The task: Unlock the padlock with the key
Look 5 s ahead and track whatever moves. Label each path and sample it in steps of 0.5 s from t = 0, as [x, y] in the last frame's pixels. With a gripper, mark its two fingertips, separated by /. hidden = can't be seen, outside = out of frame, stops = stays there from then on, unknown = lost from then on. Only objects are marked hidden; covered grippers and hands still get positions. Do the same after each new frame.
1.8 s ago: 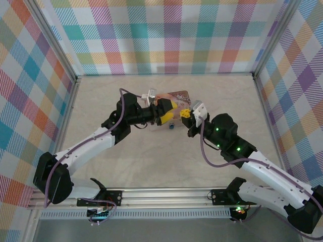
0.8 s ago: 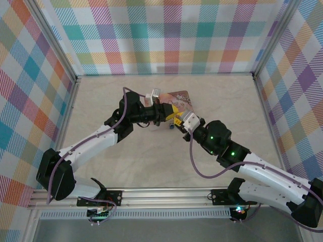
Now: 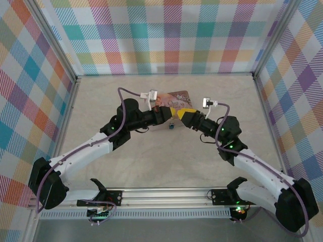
pink illustrated tin box: [170, 110] [170, 110] [170, 110] [170, 110] [170, 110] [170, 110] [168, 111] [166, 113] stops
small blue padlock: [172, 126] [172, 126] [172, 126] [172, 126] [172, 126] [172, 126] [169, 127] [164, 129] [160, 130] stops
small silver key: [173, 117] [176, 112] [176, 112] [175, 111] [181, 111] hidden hidden hidden hidden hidden hidden
robot's left gripper: [175, 111]/[175, 111] [176, 107]/[176, 107] [178, 108]/[178, 108] [177, 107]/[178, 107] [166, 111]/[171, 110] [145, 117]/[156, 113] [140, 117]/[152, 111] [145, 107]/[157, 101] [132, 112]/[144, 105] [148, 136]/[162, 135] [157, 131]/[171, 133]
robot's right gripper: [179, 111]/[181, 110] [178, 111]/[178, 111] [177, 112]/[177, 112] [176, 112]/[176, 112] [183, 114]/[183, 114] [201, 104]/[201, 104] [200, 106]/[200, 106] [193, 116]/[193, 116] [189, 123]/[189, 123] [188, 121]/[189, 121] [188, 120]/[188, 120]

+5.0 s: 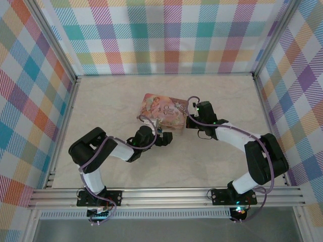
pink illustrated tin box: [164, 114] [164, 111] [164, 110] [164, 110] [164, 110] [165, 109] [168, 111] [170, 109] [172, 107] stops
small blue padlock: [159, 130] [163, 127] hidden hidden hidden hidden hidden hidden hidden [173, 119] [172, 119]
robot's left gripper: [157, 131]/[171, 133] [164, 128]/[173, 131] [166, 128]/[172, 128] [166, 127]/[171, 127] [165, 126]/[167, 126] [165, 128]/[166, 127] [165, 129]/[166, 128] [169, 122]/[170, 121] [172, 120]/[173, 119] stops
robot's right gripper: [188, 120]/[188, 120] [188, 118]/[188, 118] [188, 118]/[188, 118] [188, 118]/[188, 118] [187, 118]/[188, 118] [189, 117]/[189, 117] [197, 113]/[197, 113] [189, 127]/[189, 127] [180, 129]/[180, 129] [177, 124]/[177, 124] [176, 122]/[176, 122]

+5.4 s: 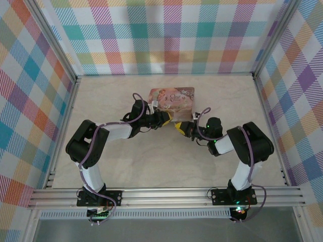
small silver key: [175, 124] [172, 135] [172, 132] [174, 130] [175, 129] [176, 128] [176, 126] [176, 125] [175, 124] stops
robot's right gripper: [176, 126]/[176, 126] [172, 132]/[172, 132] [176, 127]/[176, 127] [176, 126]/[176, 126] [177, 127]/[177, 127] [178, 128]/[178, 128] [178, 127]/[178, 128] [176, 126]/[176, 126] [176, 125]/[176, 125] [177, 123]/[177, 123] [176, 122]/[176, 122]

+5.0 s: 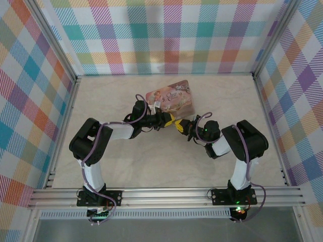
pink illustrated tin box: [171, 102] [172, 105] [173, 107] [173, 108] [174, 109] [174, 109] [174, 110] [174, 112] [174, 113] [175, 115] [176, 117]
small silver key: [175, 122] [176, 125] [176, 128] [176, 128] hidden hidden hidden hidden hidden hidden hidden
robot's left gripper: [175, 120]/[175, 120] [174, 120]/[175, 119] [174, 126]/[175, 125] [174, 126]/[175, 125] [174, 126]/[175, 126] [174, 126]/[175, 126] [174, 127]/[175, 126] [168, 133]/[172, 130] [147, 121]/[153, 117] [147, 113]/[154, 110] [151, 111]/[157, 107]
robot's right gripper: [176, 122]/[176, 122] [176, 119]/[175, 121] [186, 125]/[188, 129] [179, 129]/[185, 129] [173, 130]/[180, 128] [171, 130]/[177, 127] [174, 130]/[175, 129] [175, 137]/[175, 137] [175, 138]/[175, 138] [175, 136]/[175, 136] [168, 137]/[168, 137]

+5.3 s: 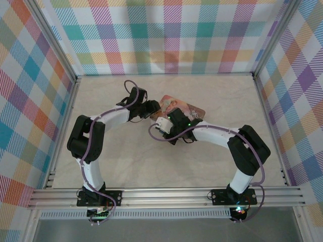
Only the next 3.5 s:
robot's left gripper: [153, 112]/[159, 108] [139, 110]/[145, 105] [130, 123]/[137, 118] [129, 127]/[136, 122] [124, 128]/[138, 119] [109, 113]/[127, 109] [98, 126]/[116, 123] [99, 124]/[116, 121]
robot's right gripper: [164, 135]/[165, 134] [164, 135]/[164, 135] [155, 155]/[155, 155] [154, 162]/[155, 161] [154, 149]/[164, 137] [197, 109]/[215, 109] [219, 121]/[237, 124] [217, 115]/[234, 117]

